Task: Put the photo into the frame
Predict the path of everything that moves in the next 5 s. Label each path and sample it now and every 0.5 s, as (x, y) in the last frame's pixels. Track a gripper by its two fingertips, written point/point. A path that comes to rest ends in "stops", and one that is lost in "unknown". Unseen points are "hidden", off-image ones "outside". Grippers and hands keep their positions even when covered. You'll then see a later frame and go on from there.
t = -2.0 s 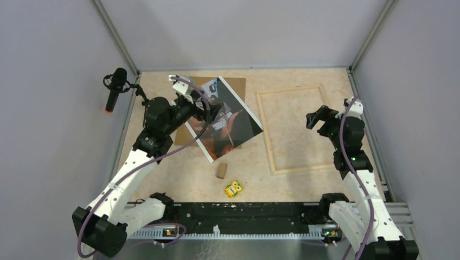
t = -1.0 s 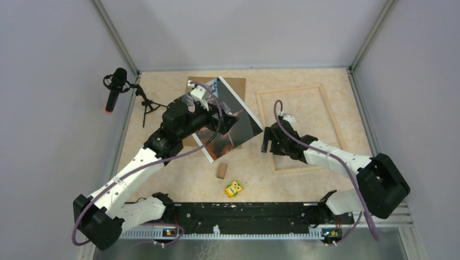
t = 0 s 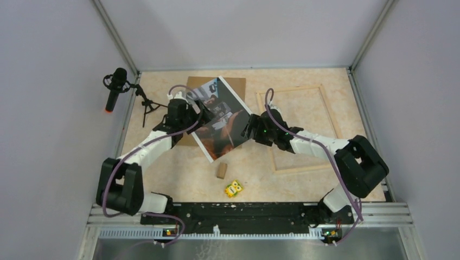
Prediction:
robot's left gripper: (201, 125)/(215, 116) (205, 140)/(216, 128) (206, 140)/(216, 127) (207, 140)/(217, 127) (210, 141)/(220, 127) (202, 131)/(217, 122) (175, 144)/(190, 133) (184, 148)/(197, 138) (189, 147)/(200, 137) (201, 145)/(210, 135) (214, 152)/(223, 142)
robot's right gripper: (242, 134)/(256, 138) (243, 137)/(257, 142) (242, 133)/(254, 139) (244, 131)/(255, 137) (248, 134)/(257, 139) (247, 132)/(257, 138) (246, 138)/(258, 142) (244, 137)/(256, 141) (244, 134)/(255, 139) (253, 128)/(265, 133) (272, 140)/(286, 148)

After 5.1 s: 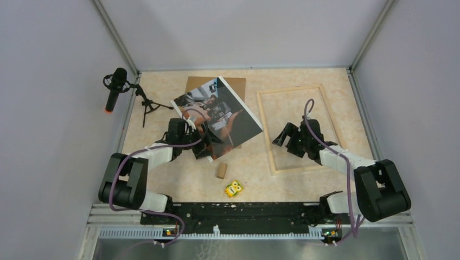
robot's left gripper: (214, 152)/(223, 143) (212, 152)/(223, 143) (213, 152)/(224, 143) (213, 145)/(223, 137) (229, 126)/(241, 124) (243, 140)/(255, 140) (237, 142)/(250, 138) (240, 137)/(252, 136) (241, 138)/(252, 138) (241, 139)/(252, 138) (239, 136)/(249, 135)
robot's right gripper: (274, 141)/(287, 149) (275, 141)/(282, 148) (272, 137)/(276, 143) (273, 138)/(274, 139) (290, 134)/(290, 134) (304, 139)/(304, 139) (301, 143)/(311, 153) (303, 119)/(313, 128) (288, 113)/(294, 119) (284, 118)/(287, 123) (284, 120)/(285, 121)

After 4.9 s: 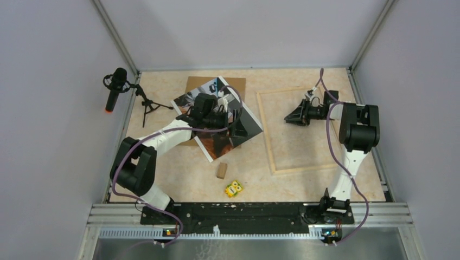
light wooden picture frame: (300, 129) (300, 129) (300, 129) (300, 129) (301, 129) (300, 131) (297, 137) (297, 145) (295, 147) (297, 145) (298, 142)
clear plastic pane: (300, 129) (300, 127) (300, 126) (302, 120) (304, 116) (304, 118) (302, 122) (300, 128) stops
robot's left gripper: (239, 136)/(250, 136) (235, 132)/(247, 132) (236, 133)/(249, 132) (253, 150)/(269, 150) (260, 150)/(275, 150) (267, 147)/(279, 148) (259, 149)/(264, 151) (256, 152)/(260, 154) (247, 150)/(254, 152) (253, 152)/(258, 153) (257, 141)/(260, 141)
robot's right gripper: (284, 119)/(285, 121) (288, 115)/(288, 115) (306, 111)/(306, 111) (318, 94)/(318, 94) (335, 79)/(336, 79) (336, 82)/(336, 82) (333, 86)/(333, 87) (324, 95)/(324, 95) (317, 97)/(317, 97) (320, 94)/(321, 94) (315, 95)/(315, 95)

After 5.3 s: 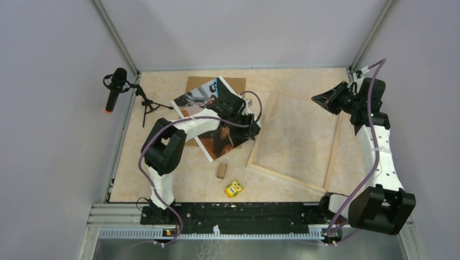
clear plastic pane: (297, 129) (297, 135) (298, 138) stops
robot's left gripper: (244, 138)/(254, 139) (232, 124)/(245, 127) (234, 134)/(246, 137) (234, 135)/(246, 138) stops
robot's right gripper: (313, 98)/(313, 98) (311, 115)/(311, 116) (318, 132)/(318, 132) (322, 136)/(322, 137) (322, 140)/(322, 140) stops

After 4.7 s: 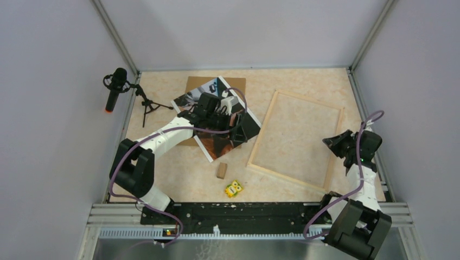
robot's left gripper: (235, 137)/(247, 140) (235, 137)/(247, 140) (235, 137)/(247, 140) (236, 137)/(247, 140) (236, 137)/(247, 140) (236, 137)/(247, 140) (236, 137)/(247, 140) (236, 137)/(248, 140) (237, 137)/(248, 140) (235, 136)/(246, 138) (223, 129)/(235, 127)
robot's right gripper: (325, 140)/(325, 140) (325, 141)/(325, 141) (325, 141)/(325, 141) (326, 141)/(326, 141) (327, 142)/(327, 142) (327, 142)/(327, 143) (326, 142)/(326, 142) (325, 137)/(334, 147) (322, 129)/(340, 141) (272, 136)/(290, 139) (249, 134)/(266, 136)

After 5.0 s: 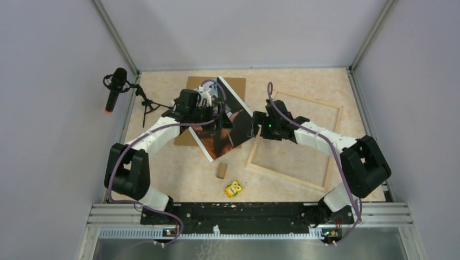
printed photo: (217, 118) (217, 118) (217, 118) (217, 118) (219, 118) (222, 116) (254, 103) (312, 118) (319, 142) (314, 145) (311, 132)
light wooden picture frame: (298, 139) (298, 139) (308, 138) stops
clear plastic pane: (298, 139) (298, 139) (308, 138) stops
robot's left gripper: (222, 129)/(234, 127) (210, 128)/(222, 122) (208, 138)/(221, 128) (209, 142)/(221, 130) (211, 143)/(222, 130) (212, 143)/(222, 131) (203, 125)/(217, 118) (207, 123)/(220, 117) stops
robot's right gripper: (249, 134)/(266, 136) (230, 146)/(245, 146) (245, 148)/(262, 149) (250, 129)/(265, 135) (251, 117)/(263, 124) (246, 119)/(248, 122) (265, 107)/(265, 108) (341, 86)/(341, 86) (287, 142)/(288, 141) (286, 150)/(286, 150) (286, 145)/(286, 144)

